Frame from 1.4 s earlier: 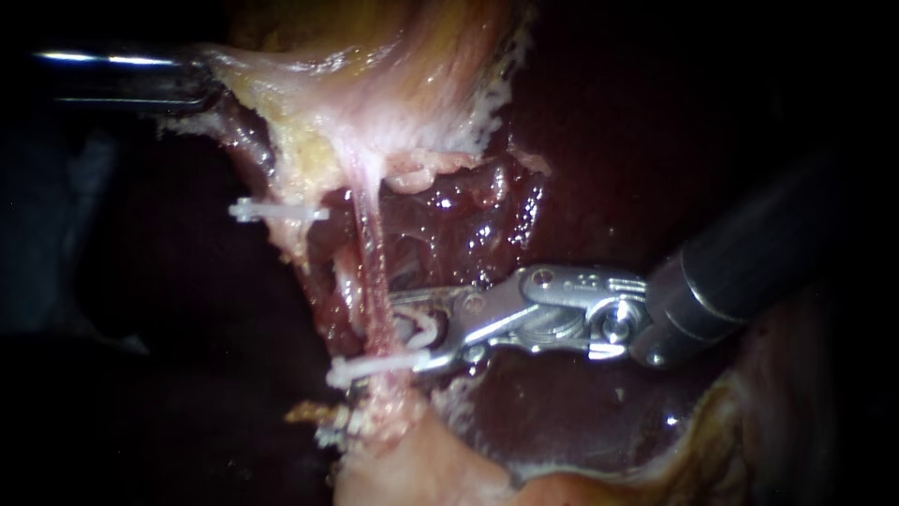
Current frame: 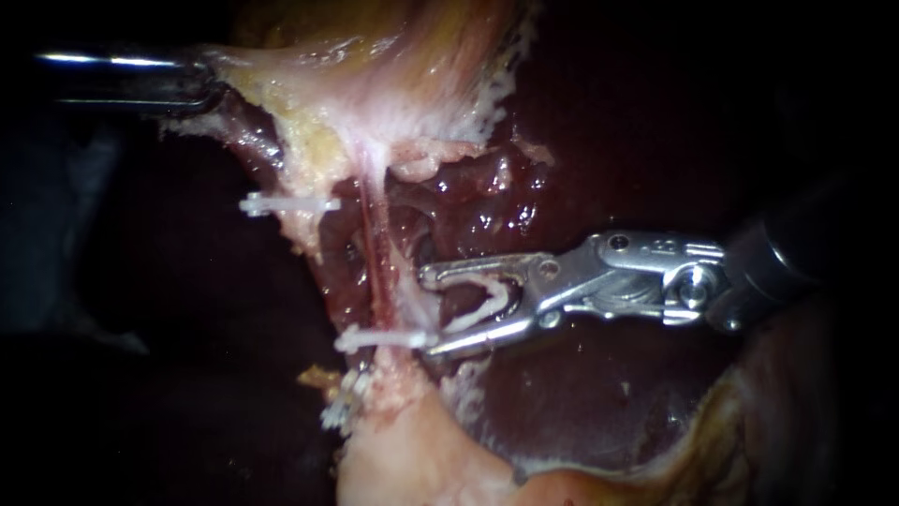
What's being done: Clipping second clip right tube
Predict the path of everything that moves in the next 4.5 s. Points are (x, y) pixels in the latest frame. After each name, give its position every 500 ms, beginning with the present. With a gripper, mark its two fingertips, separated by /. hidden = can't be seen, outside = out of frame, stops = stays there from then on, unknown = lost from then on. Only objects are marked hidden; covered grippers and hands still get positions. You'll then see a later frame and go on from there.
white surgical clip: (472, 304) (489, 299) (465, 295) (417, 305) (375, 327) (372, 350) (370, 372) (366, 381) (361, 371) (358, 365)
right gripper: (423, 274)/(430, 350) (434, 268)/(440, 346) (410, 264)/(412, 340) (367, 273)/(360, 350) (326, 295)/(317, 371) (320, 317)/(315, 394) (314, 339)/(313, 418) (308, 354)/(310, 421) (303, 359)/(305, 396) (299, 361)/(302, 381)

